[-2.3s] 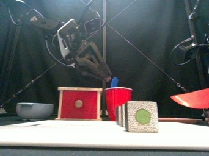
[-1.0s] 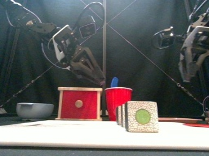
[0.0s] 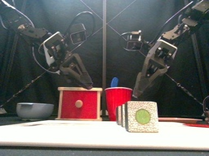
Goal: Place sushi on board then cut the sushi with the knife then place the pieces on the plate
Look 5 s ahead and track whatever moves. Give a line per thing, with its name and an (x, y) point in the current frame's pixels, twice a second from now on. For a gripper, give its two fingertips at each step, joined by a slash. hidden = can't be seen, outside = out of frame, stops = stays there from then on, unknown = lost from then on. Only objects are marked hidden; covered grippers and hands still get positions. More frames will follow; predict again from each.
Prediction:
sushi piece with dark green wrap: (124, 115) (124, 115) (124, 115) (127, 105) (142, 86) (145, 106) hidden hidden hidden hidden hidden
robot's left gripper: (81, 81)/(79, 74) (79, 83)/(76, 77) (78, 84)/(75, 78) stops
robot's right gripper: (142, 77)/(138, 86) (131, 88)/(128, 95) (127, 97)/(126, 102) (129, 93)/(128, 96) (142, 79)/(143, 83) (145, 98)/(148, 101) (144, 104)/(149, 107) (143, 83)/(146, 89) (143, 66)/(137, 76) (136, 80)/(131, 89) (131, 93)/(127, 98)

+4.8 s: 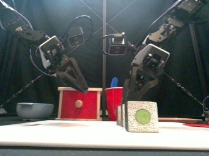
sushi piece with green centre: (126, 115) (132, 109) (147, 96) (155, 107) (156, 115) stops
sushi piece with red centre: (133, 116) (133, 116) (133, 116) (133, 116) (133, 116) (133, 116) (133, 116) (135, 110) (137, 103) (151, 93) (157, 106)
robot's right gripper: (133, 88)/(128, 96) (134, 90)/(131, 94) (153, 83)/(153, 87) (155, 98)/(158, 101) (151, 99)/(155, 103) (148, 79)/(145, 86) (148, 73)/(140, 84) (142, 82)/(133, 93) (139, 90)/(136, 96) (152, 83)/(154, 88) (160, 99)/(164, 102)

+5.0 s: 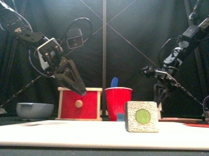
sushi piece with red centre: (157, 106) (161, 112) (165, 115) stops
sushi piece with green centre: (142, 117) (142, 117) (142, 117) (142, 117) (142, 117) (142, 117) (142, 111) (142, 103) (143, 94) (150, 92) (162, 98)
robot's right gripper: (160, 99)/(164, 102) (161, 102)/(164, 105) (161, 102)/(167, 106) (155, 68)/(153, 78) (154, 57)/(147, 72) (150, 46)/(139, 70) (146, 67)/(136, 87) (138, 80)/(132, 92) (135, 73)/(134, 83) (149, 75)/(149, 82) (158, 87)/(161, 90)

